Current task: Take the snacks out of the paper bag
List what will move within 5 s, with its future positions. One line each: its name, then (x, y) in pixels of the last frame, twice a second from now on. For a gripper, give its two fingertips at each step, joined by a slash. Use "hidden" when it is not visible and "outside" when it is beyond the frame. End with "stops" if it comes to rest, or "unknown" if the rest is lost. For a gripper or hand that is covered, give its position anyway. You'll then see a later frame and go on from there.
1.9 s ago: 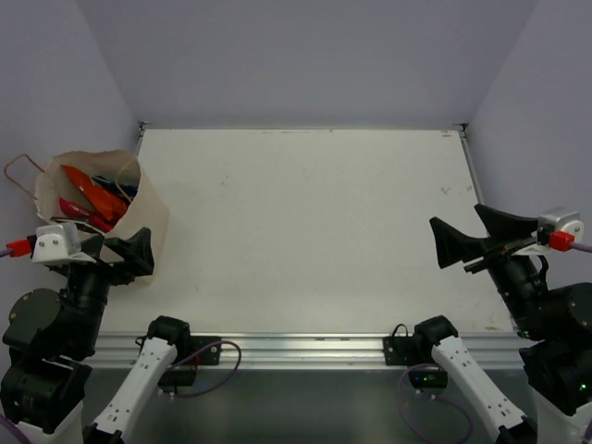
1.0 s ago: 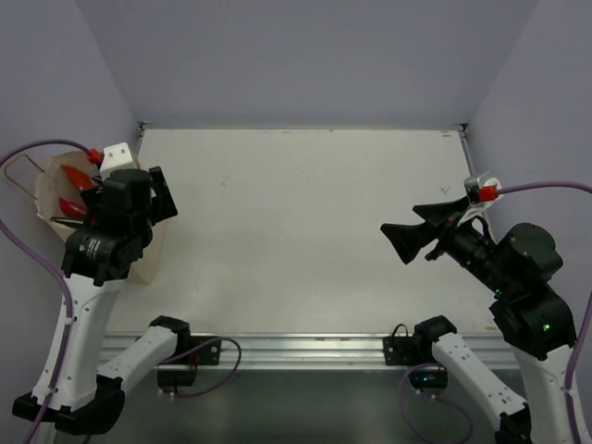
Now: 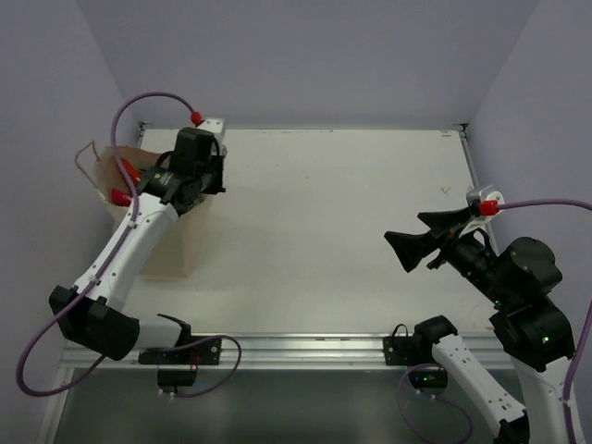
paper bag: (155, 209) (270, 190) (285, 187) (284, 187) (283, 186) (266, 182) (254, 186) (253, 185) (250, 184) (247, 181) (246, 180)
orange and cream chip bag: (143, 187) (270, 174) (287, 171) (287, 170) (287, 170) (268, 166) (260, 166) (261, 166) (267, 142) (362, 81) (353, 132)
pink snack bag: (135, 205) (252, 186) (267, 182) (266, 181) (266, 181) (250, 173) (245, 177) (246, 176) (242, 175) stops
brown chip bag: hidden hidden (253, 188) (253, 188) (255, 187) (240, 181) (239, 186) (241, 187) (235, 187) stops
blue chip bag: hidden hidden (304, 173) (304, 173) (305, 173) (286, 167) hidden hidden (265, 178) (263, 167) (262, 164)
green candy packet: hidden hidden hidden hidden (315, 194) (294, 192) (279, 194) (276, 198) (273, 196) stops
robot's left gripper: (220, 180)/(220, 180) (306, 179)/(316, 183) (247, 128)/(285, 137) (228, 131)/(256, 137) (248, 140)/(248, 140) (232, 125)/(232, 125) (240, 149)/(240, 149) (243, 149)/(243, 149) (231, 146)/(231, 146) (220, 144)/(220, 144) (228, 145)/(228, 145)
robot's right gripper: (387, 230)/(418, 212) (390, 227)/(423, 210) (390, 228)/(424, 210) (387, 228)/(420, 209) (379, 228)/(409, 207) (323, 164)/(353, 153) (260, 169)/(292, 164) (258, 174)/(274, 170) (269, 156)/(269, 156) (372, 52)/(373, 52) (356, 108)/(356, 108)

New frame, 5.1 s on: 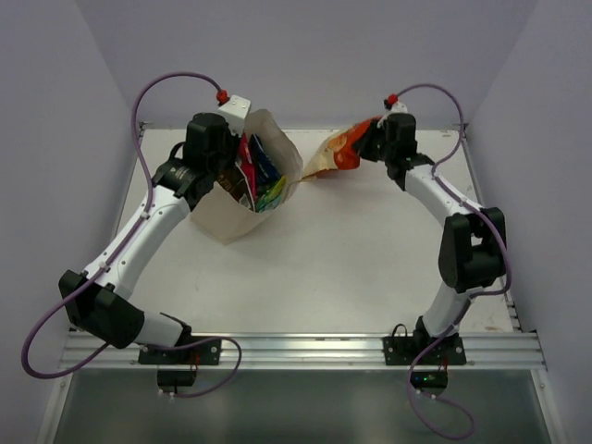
orange and cream chip bag: (344, 150) (349, 184) (349, 184) (349, 184) (349, 184) (349, 184) (347, 185) (343, 188) stops
pink snack bag: (245, 171) (249, 173) (253, 176) (256, 174) (261, 169) (348, 102) (404, 110) (408, 181) (411, 188) stops
brown chip bag: (233, 186) (237, 187) (240, 189) (239, 189) (236, 188) (244, 186) (248, 186) (249, 187) (250, 188) (249, 190) (253, 180)
robot's left gripper: (229, 145)/(229, 145) (234, 148)/(234, 148) (234, 150)/(234, 150) (236, 151)/(236, 151) (234, 153)/(234, 153) (225, 152)/(225, 152) (228, 152)/(228, 152) (231, 153)/(231, 153) (234, 154)/(234, 154) (232, 156)/(232, 156) (231, 160)/(231, 160)
robot's right gripper: (355, 144)/(355, 144) (364, 162)/(389, 168) (277, 144)/(299, 139) (255, 175)/(272, 172) (263, 169)/(263, 169) (350, 69)/(351, 69) (402, 100)/(402, 101) (420, 182)/(434, 199) (331, 140)/(359, 143) (253, 180)/(280, 178) (260, 182)/(260, 182)

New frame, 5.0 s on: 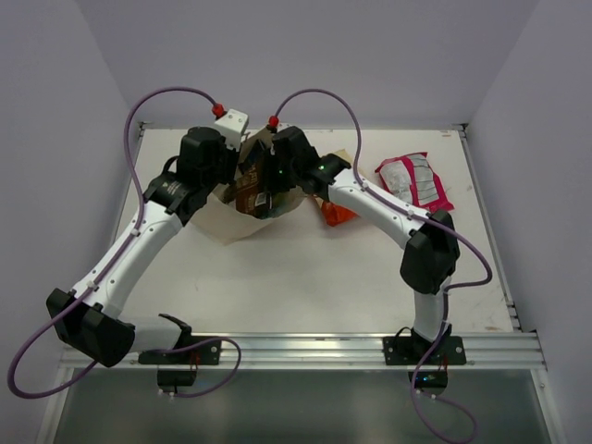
paper bag: (248, 188) (245, 184) (240, 181) (236, 181) (235, 182) (241, 190) (244, 192) (244, 192) (238, 192) stops
orange and cream chip bag: (340, 188) (340, 188) (338, 187) (325, 180) stops
brown chip bag: (252, 183) (300, 147) (389, 183) (312, 237) (302, 257) stops
blue chip bag: (257, 167) (254, 166) (251, 166) (245, 166) (243, 165) (250, 168) (251, 169) (253, 168) (280, 141) (348, 172) (363, 193)
green candy packet: (276, 199) (268, 194) (263, 191) (256, 196) (250, 197) (252, 202) (250, 204) (244, 204) (238, 203) stops
teal Fox's candy packet: (268, 211) (260, 204) (257, 201) (253, 208) (247, 210) (253, 216) (253, 217) (250, 217) (248, 217) stops
robot's left gripper: (232, 160)/(232, 160) (220, 158)/(220, 158) (212, 151)/(212, 151) (197, 133)/(197, 133) (216, 148)/(216, 148) (225, 154)/(225, 154) (231, 158)/(231, 158) (232, 161)/(232, 161) (221, 159)/(221, 159) stops
robot's right gripper: (261, 184)/(261, 184) (322, 106)/(323, 106) (363, 176)/(363, 176) (307, 231)/(307, 231) (330, 213)/(353, 211) (264, 160)/(284, 149) (249, 186)/(270, 176) (255, 187)/(257, 186) (267, 155)/(268, 155) (361, 158)/(361, 158) (359, 197)/(363, 198)

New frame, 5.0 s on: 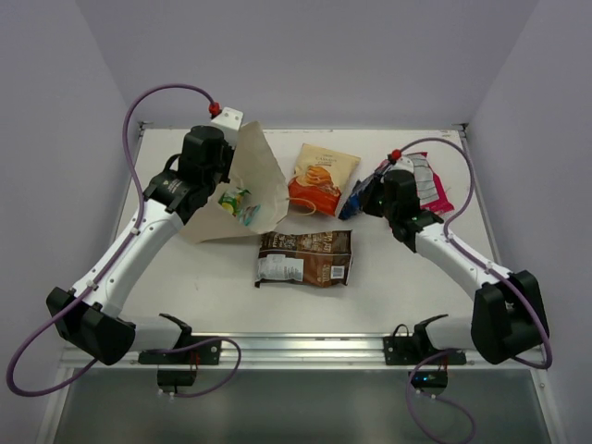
paper bag: (236, 191) (241, 197) (236, 210) (232, 211) (231, 212) (232, 214) (231, 219) (221, 216) (215, 208) (230, 206) (234, 208)
blue chip bag: (364, 193) (370, 211) stops
green candy packet: (234, 201) (234, 203) (224, 210) (226, 213) hidden hidden hidden (251, 205) (305, 208) (374, 248) (371, 250)
teal Fox's candy packet: (245, 215) (246, 219) (229, 226) (229, 225) hidden hidden hidden hidden hidden (236, 220) (241, 226)
robot's left gripper: (219, 159)/(219, 159) (230, 169)/(230, 169) (221, 190)/(221, 190) (223, 187)/(223, 187) (229, 184)/(229, 184) (239, 188)/(239, 188) (239, 192)/(239, 192) (227, 194)/(227, 194) (221, 190)/(221, 190) (226, 179)/(226, 179) (229, 181)/(229, 181)
robot's right gripper: (359, 198)/(363, 199) (340, 187)/(364, 186) (247, 229)/(267, 219) (232, 230)/(252, 227) (226, 217)/(245, 218) (213, 211)/(234, 214) (221, 214)/(222, 214) (245, 194)/(245, 194) (340, 186)/(341, 187) (383, 247)/(385, 249) (370, 206)/(394, 221)

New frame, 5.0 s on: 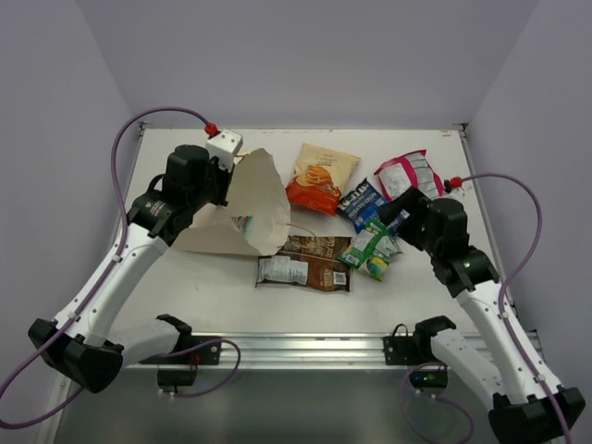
paper bag: (234, 208) (239, 213) (234, 218) (229, 224) (228, 217) (228, 209) (233, 201) (250, 200) (258, 208) (252, 224) (242, 197)
teal Fox's candy packet: (240, 226) (243, 231) hidden hidden hidden hidden (431, 199) (428, 230) (427, 244) stops
robot's left gripper: (229, 181)/(229, 181) (232, 183)/(232, 183) (239, 187)/(239, 187) (244, 193)/(244, 193) (230, 198)/(230, 198) (223, 193)/(223, 193) (226, 173)/(226, 173) (235, 171)/(235, 171) (233, 191)/(233, 191) (224, 194)/(224, 194) (230, 151)/(230, 151)
robot's right gripper: (376, 209)/(400, 226) (258, 216)/(286, 217) (236, 228)/(264, 233) (230, 239)/(231, 239) (245, 214)/(245, 214) (308, 195)/(308, 195) (446, 207)/(446, 207) (417, 233)/(429, 263) (423, 180)/(449, 200) (381, 191)/(408, 193) (370, 194)/(396, 194)

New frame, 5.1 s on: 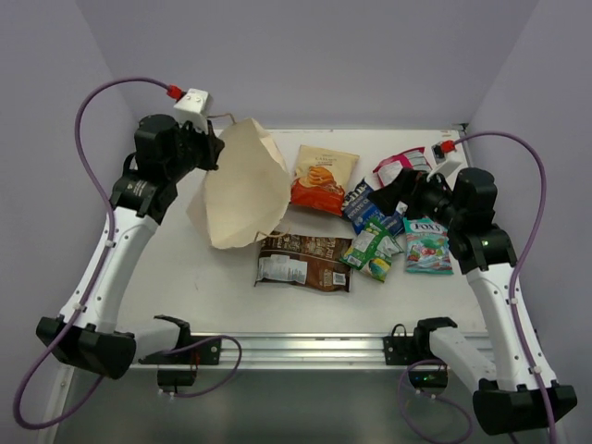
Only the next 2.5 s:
paper bag: (240, 185) (221, 185) (218, 185) stops
robot's left gripper: (222, 142)/(222, 142) (193, 150)/(193, 150) (163, 151)/(195, 145) (135, 152)/(175, 146) (105, 135)/(155, 131) (109, 136)/(158, 132)
robot's right gripper: (370, 195)/(396, 194) (371, 198)/(398, 198) (381, 183)/(411, 184) (425, 155)/(465, 157) (492, 182)/(545, 188) (487, 183)/(539, 188)

